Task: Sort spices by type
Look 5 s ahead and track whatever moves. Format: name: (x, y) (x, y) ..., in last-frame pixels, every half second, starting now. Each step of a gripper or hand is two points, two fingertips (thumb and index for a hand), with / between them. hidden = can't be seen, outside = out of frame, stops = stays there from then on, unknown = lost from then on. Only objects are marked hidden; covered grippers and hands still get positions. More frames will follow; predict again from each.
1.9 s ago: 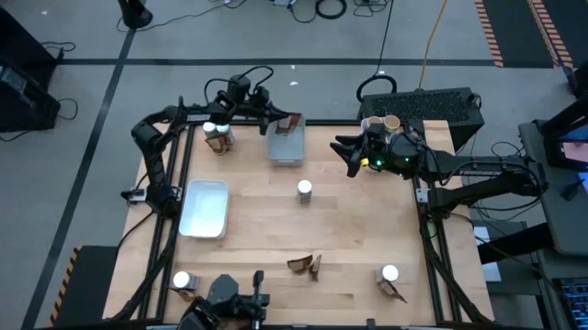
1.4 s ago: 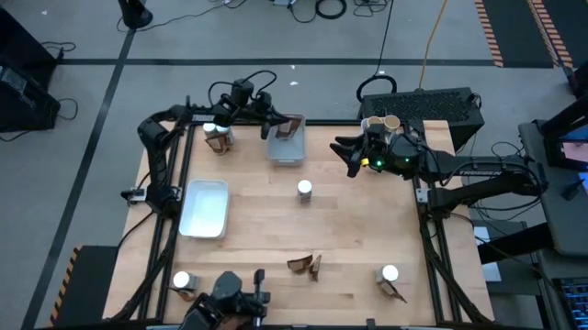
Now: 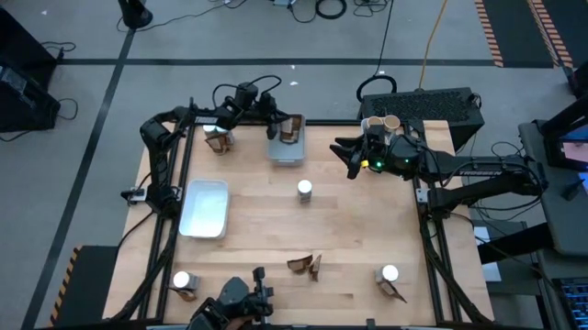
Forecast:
robot's left gripper: (290, 117)/(290, 118) (290, 114)/(290, 115) (290, 113)/(290, 115) (289, 105)/(289, 106) (283, 134)/(283, 139) (244, 176)/(244, 186) (240, 187)/(239, 198) (262, 189)/(259, 200) (279, 225)/(276, 237) (288, 244)/(286, 258) (302, 255)/(301, 269)
robot's right gripper: (331, 145)/(335, 140) (331, 146)/(335, 141) (331, 146)/(336, 141) (331, 147)/(336, 141) (331, 147)/(336, 141) (330, 148)/(335, 141) (326, 158)/(329, 150) (325, 171)/(327, 162) (326, 180)/(327, 170) (327, 248)/(325, 238) (325, 263)/(326, 257)

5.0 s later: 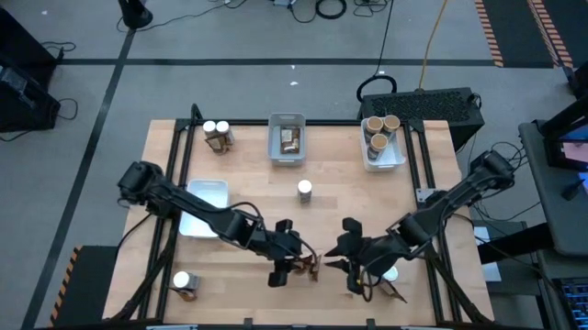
brown spice pouch: (300, 264) (300, 264) (298, 259) (290, 205) (281, 147) (276, 113) (277, 117) (277, 119) stops
robot's left gripper: (302, 255)/(301, 269) (306, 253)/(306, 266) (303, 256)/(303, 257) (293, 203)/(293, 204) (280, 122)/(280, 122) (281, 111)/(281, 111) (282, 116)/(282, 116) (280, 117)/(280, 117) (279, 116)/(279, 118) (277, 114)/(278, 118) (281, 101)/(282, 106)
robot's right gripper: (325, 263)/(326, 257) (326, 255)/(326, 255) (327, 239)/(327, 239) (338, 209)/(338, 209) (334, 180)/(334, 180) (327, 154)/(327, 154) (331, 148)/(331, 148) (331, 146)/(331, 146) (330, 149)/(330, 149) stops

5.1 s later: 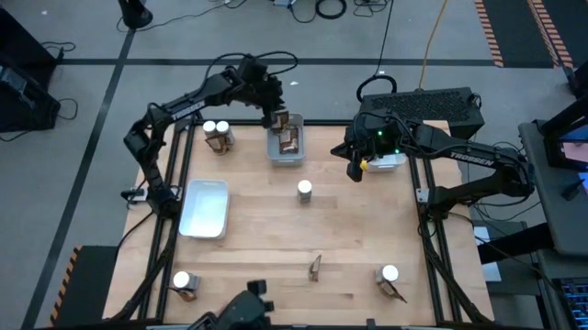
orange and brown spice pouch: (288, 139) (288, 139) (288, 139) (288, 139) (288, 139) (288, 139) (290, 139) (292, 137) (292, 136) (290, 135) (299, 132)
human hand: outside (263, 324)/(249, 316) (266, 316)/(249, 305) (267, 311)/(252, 304) (266, 310)/(253, 305) (265, 316)/(255, 308) (266, 316)/(257, 307) (268, 312)/(259, 303) outside outside outside
robot's left gripper: (284, 104)/(285, 109) (295, 133)/(295, 138) (292, 142)/(291, 151) (291, 141)/(290, 154) (290, 143)/(289, 153) (289, 146)/(289, 150) (290, 148)/(290, 148) (295, 136)/(295, 136) stops

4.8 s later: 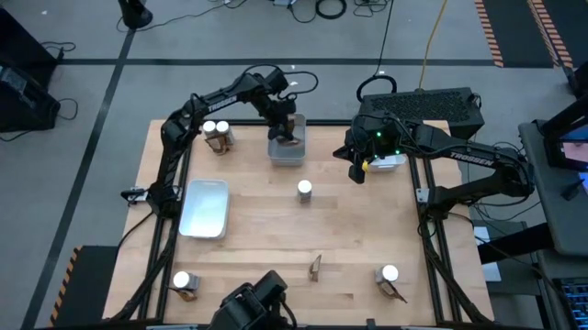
orange and brown spice pouch: (288, 135) (314, 129) (329, 127) (333, 126) (331, 124) (331, 136) (336, 144) (340, 148) (342, 152) (343, 154) (341, 150)
robot's left gripper: (293, 139)/(293, 139) (306, 125)/(306, 125) (330, 123)/(330, 123) (331, 124)/(331, 124) (332, 124)/(332, 124) (332, 123)/(332, 123) (330, 130)/(330, 130) (320, 114)/(320, 114) (316, 111)/(316, 111) (316, 112)/(316, 112) (314, 107)/(314, 107)
robot's right gripper: (333, 154)/(333, 154) (327, 145)/(327, 145) (329, 124)/(329, 124) (331, 129)/(331, 129) (329, 130)/(329, 130) (336, 136)/(336, 136) (343, 143)/(343, 143) (338, 162)/(346, 155) (342, 162)/(352, 149) (343, 166)/(353, 155) (344, 155)/(345, 153)

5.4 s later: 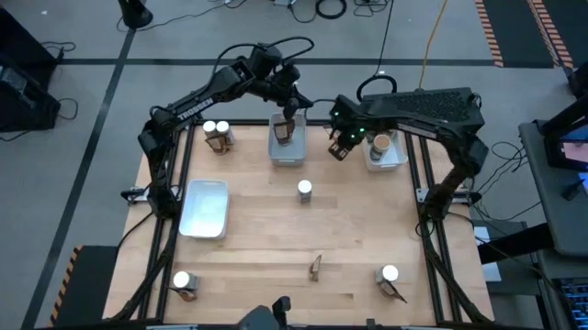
orange and brown spice pouch: (338, 140) (335, 140) (337, 140) (338, 140) (337, 137) (327, 119) (323, 91) (326, 80) stops
robot's left gripper: (312, 105)/(312, 105) (313, 111)/(313, 111) (323, 109)/(317, 118) (333, 124)/(324, 137) (334, 129)/(331, 135) (324, 121)/(324, 121) (318, 89)/(318, 89) (319, 77)/(319, 77) (320, 80)/(320, 80) (321, 76)/(321, 76) (318, 70)/(318, 70)
robot's right gripper: (342, 145)/(342, 145) (343, 146)/(343, 145) (349, 152)/(349, 152) (348, 147)/(347, 146) (346, 145)/(346, 144) (348, 140)/(344, 132) (349, 119)/(349, 104) (348, 100)/(349, 99) (346, 97)/(347, 96) (347, 94)/(348, 93) (352, 90)/(352, 89)

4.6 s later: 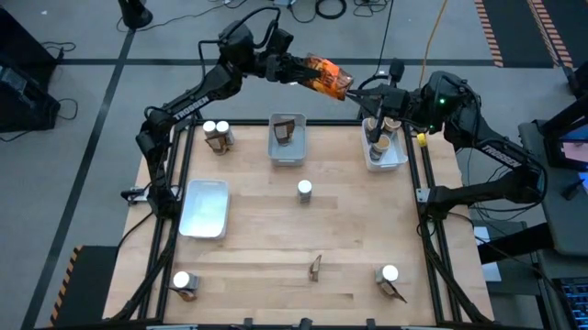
orange and brown spice pouch: (327, 77) (326, 75) (325, 73) (328, 76) (328, 76) (328, 74) (322, 68) (311, 69) (290, 82) (300, 107) (310, 131)
robot's left gripper: (320, 74)/(320, 74) (318, 70)/(318, 70) (319, 72)/(319, 72) (321, 74)/(321, 74) (320, 72)/(320, 72) (320, 71)/(320, 71) (317, 70)/(317, 70) (303, 62)/(303, 62) (285, 79)/(285, 79) (274, 117)/(274, 117) (303, 128)/(303, 128)
robot's right gripper: (347, 94)/(348, 93) (350, 90)/(351, 89) (349, 85)/(350, 84) (344, 86)/(345, 85) (343, 89)/(347, 81) (342, 94)/(349, 76) (342, 98)/(348, 81) (347, 117)/(350, 108) (354, 116)/(354, 116) (356, 107)/(356, 107) (332, 128)/(333, 123)

